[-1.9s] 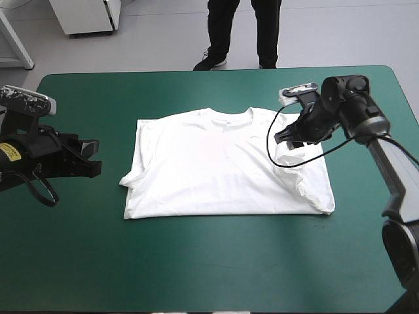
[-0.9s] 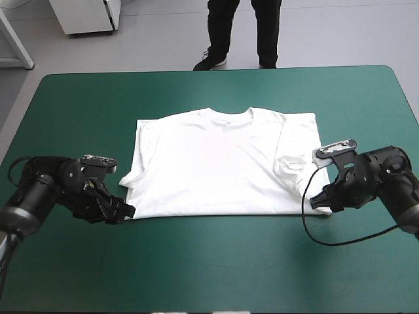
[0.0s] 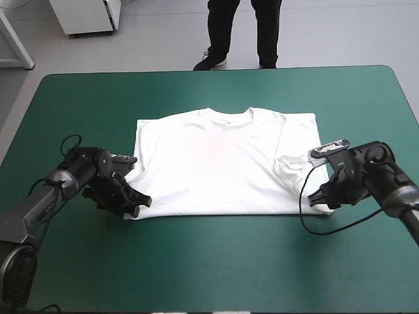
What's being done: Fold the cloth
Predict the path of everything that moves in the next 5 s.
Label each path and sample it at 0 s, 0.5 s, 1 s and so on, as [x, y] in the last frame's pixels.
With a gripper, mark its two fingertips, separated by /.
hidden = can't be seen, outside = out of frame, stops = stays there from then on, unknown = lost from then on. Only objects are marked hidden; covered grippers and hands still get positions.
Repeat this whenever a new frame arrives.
left gripper: [134, 216]/[149, 203] [131, 215]/[141, 207] [128, 215]/[133, 211] [128, 210]/[133, 206] [128, 190]/[132, 187] [129, 173]/[133, 170] [129, 157]/[134, 154] [130, 153]/[135, 151] [140, 137]/[148, 132] [177, 129]/[183, 124] [219, 153]/[223, 149]
right gripper: [312, 205]/[332, 208] [313, 211]/[327, 211] [314, 216]/[323, 213] [314, 211]/[319, 209] [319, 188]/[324, 186] [316, 165]/[321, 163] [308, 142]/[313, 140] [304, 133]/[313, 133] [317, 122]/[332, 123] [347, 124]/[361, 126] [338, 140]/[350, 139]

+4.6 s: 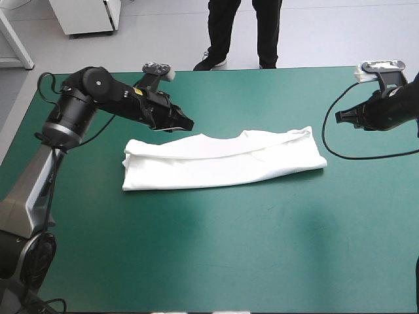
white T-shirt: [225, 162] [225, 162] [225, 162] [225, 162] [225, 162] [219, 162] [219, 157] [225, 144] [224, 144] [212, 146] [194, 152]
left gripper: [187, 130]/[192, 126] [225, 158]/[228, 154] [224, 165]/[228, 160] [224, 165]/[228, 160] [224, 165]/[228, 160] [224, 165]/[228, 160] [224, 165]/[228, 160] [223, 164]/[228, 160] [205, 142]/[210, 138] [175, 102]/[178, 96] [151, 94]/[153, 87]
right gripper: [354, 127]/[367, 130] [333, 142]/[346, 142] [312, 148]/[330, 153] [316, 143]/[331, 150] [305, 145]/[319, 151] [284, 152]/[291, 152] [278, 141]/[283, 140] [276, 110]/[280, 109] [271, 110]/[275, 109] [247, 116]/[252, 115] [207, 131]/[212, 130]

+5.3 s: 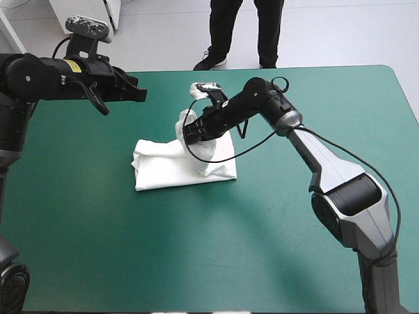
white T-shirt: [186, 158] [183, 160] [181, 160] [180, 160] [178, 160] [178, 161] [178, 161] [231, 142] [292, 153] [334, 164] [348, 169]
left gripper: [144, 100]/[146, 92] [141, 108]/[143, 99] [141, 111]/[141, 100] [140, 114]/[140, 100] [140, 116]/[138, 100] [140, 116]/[138, 100] [140, 116]/[138, 100] [138, 115]/[137, 96] [140, 117]/[144, 97] [143, 119]/[150, 97] [144, 119]/[153, 97]
right gripper: [185, 143]/[190, 141] [169, 151]/[174, 150] [187, 150]/[196, 150] [206, 149]/[219, 150] [225, 148]/[241, 150] [217, 152]/[228, 152] [210, 156]/[214, 155] [261, 133]/[266, 132] [328, 154]/[333, 153] [375, 170]/[380, 168] [390, 175]/[395, 174]

